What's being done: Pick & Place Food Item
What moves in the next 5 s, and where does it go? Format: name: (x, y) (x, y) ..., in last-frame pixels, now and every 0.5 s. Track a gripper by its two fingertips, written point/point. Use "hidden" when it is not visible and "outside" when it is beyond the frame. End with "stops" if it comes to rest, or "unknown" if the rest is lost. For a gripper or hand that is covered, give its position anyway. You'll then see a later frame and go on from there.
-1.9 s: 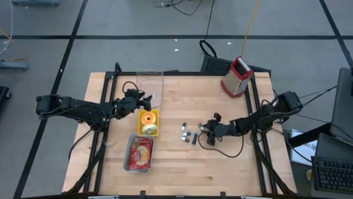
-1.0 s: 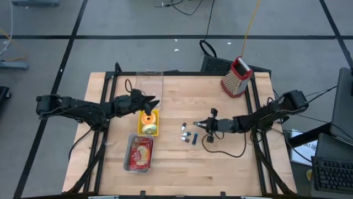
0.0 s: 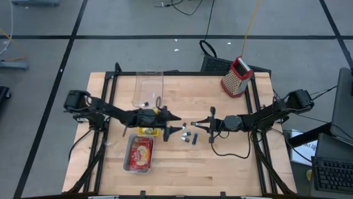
small white marker with green cap: (194, 124) (194, 124) (194, 125) (194, 126) (191, 123) (181, 114) (166, 104) (156, 97) (155, 101) (154, 105) (154, 105)
robot's left gripper: (181, 119)/(182, 128) (193, 122)/(194, 132) (194, 122)/(194, 130) (194, 124)/(194, 128) (193, 122)/(194, 124) (181, 117)/(181, 119) (163, 102)/(164, 104) (155, 97)/(156, 99) (152, 95)/(154, 96) (149, 94)/(153, 96) (151, 96)/(157, 99)
robot's right gripper: (195, 125)/(195, 123) (195, 125)/(195, 123) (195, 126)/(195, 125) (195, 127)/(195, 126) (195, 128)/(195, 124) (195, 130)/(196, 124) (195, 129)/(196, 123) (195, 129)/(196, 123) (195, 129)/(196, 123) (195, 130)/(196, 124) (197, 139)/(196, 133)

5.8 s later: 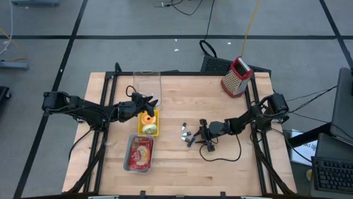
blue marker: (191, 142) (191, 146) (191, 147) (191, 147) (191, 147) (192, 145) (193, 133) (194, 120) (193, 122) (192, 125) (192, 127)
robot's left gripper: (153, 97)/(158, 100) (153, 97)/(158, 100) (153, 97)/(158, 100) (153, 97)/(158, 100) (153, 97)/(158, 100) (153, 97)/(158, 100) (153, 97)/(158, 100) (158, 102)/(162, 107) (169, 116)/(170, 125) (184, 123)/(185, 133) (190, 121)/(191, 129)
robot's right gripper: (194, 142)/(193, 137) (196, 149)/(194, 144) (195, 148)/(194, 143) (194, 148)/(192, 143) (193, 149)/(191, 144) (193, 148)/(192, 145) (194, 142)/(193, 140) (196, 121)/(196, 118) (195, 123)/(195, 121) (195, 126)/(195, 123) (195, 127)/(194, 125)

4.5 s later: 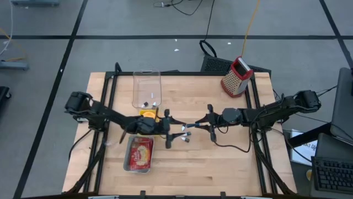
blue marker: (192, 125) (192, 127) (192, 127) (192, 127) (192, 126) (192, 125) (192, 125) (191, 125) (191, 124) (187, 122) (180, 116)
robot's left gripper: (184, 123)/(185, 133) (190, 121)/(191, 129) (190, 120)/(191, 129) (190, 120)/(191, 129) (190, 120)/(191, 129) (190, 120)/(191, 129) (190, 120)/(191, 129) (190, 122)/(191, 128) stops

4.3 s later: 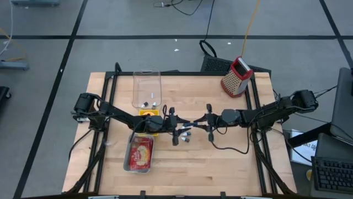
blue marker: (190, 124) (183, 118) (176, 113) (169, 108) (155, 100) (148, 99) hidden hidden hidden hidden hidden
robot's left gripper: (190, 122)/(191, 128) (190, 123)/(191, 127) (188, 119)/(189, 122) (169, 107)/(170, 110) (152, 97)/(154, 98) (148, 93)/(150, 95) (147, 93)/(149, 94) (150, 94)/(156, 99) (159, 98)/(164, 106) (160, 101)/(164, 108) (160, 101)/(164, 108)
robot's right gripper: (193, 125)/(193, 122) (193, 125)/(193, 122) (195, 127)/(195, 122) (203, 125)/(202, 119) (205, 123)/(205, 117) (205, 122)/(205, 117) (205, 122)/(205, 117) (202, 130)/(201, 124) (190, 138)/(190, 132) (188, 137)/(187, 131) (188, 136)/(188, 133)

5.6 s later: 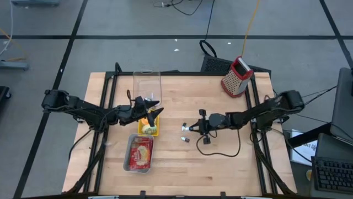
robot's left gripper: (160, 102)/(164, 108) (163, 107)/(165, 114) (168, 118)/(169, 128) (186, 122)/(187, 132) (191, 124)/(192, 134) (191, 124)/(192, 134) (192, 126)/(192, 134) stops

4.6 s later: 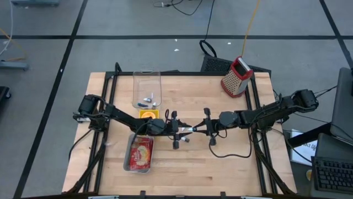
small white marker with blue cap: (192, 129) (192, 129) (192, 129) (190, 126) (181, 113) (156, 98) (150, 96) (145, 99) hidden hidden hidden
robot's left gripper: (192, 127)/(192, 132) (192, 127)/(192, 132) (192, 128)/(192, 131) (191, 126)/(192, 129) (182, 114)/(182, 116) (155, 98)/(156, 99) (150, 97)/(152, 98) (146, 94)/(151, 96) (152, 95)/(157, 100) (154, 98)/(159, 103) (155, 99)/(159, 105)
robot's right gripper: (193, 130)/(193, 128) (193, 130)/(193, 128) (193, 130)/(193, 128) (193, 130)/(193, 127) (197, 131)/(196, 125) (198, 130)/(197, 125) (197, 129)/(197, 124) (197, 129)/(197, 124) (193, 138)/(192, 133) (189, 147)/(188, 138) (185, 143)/(186, 136)

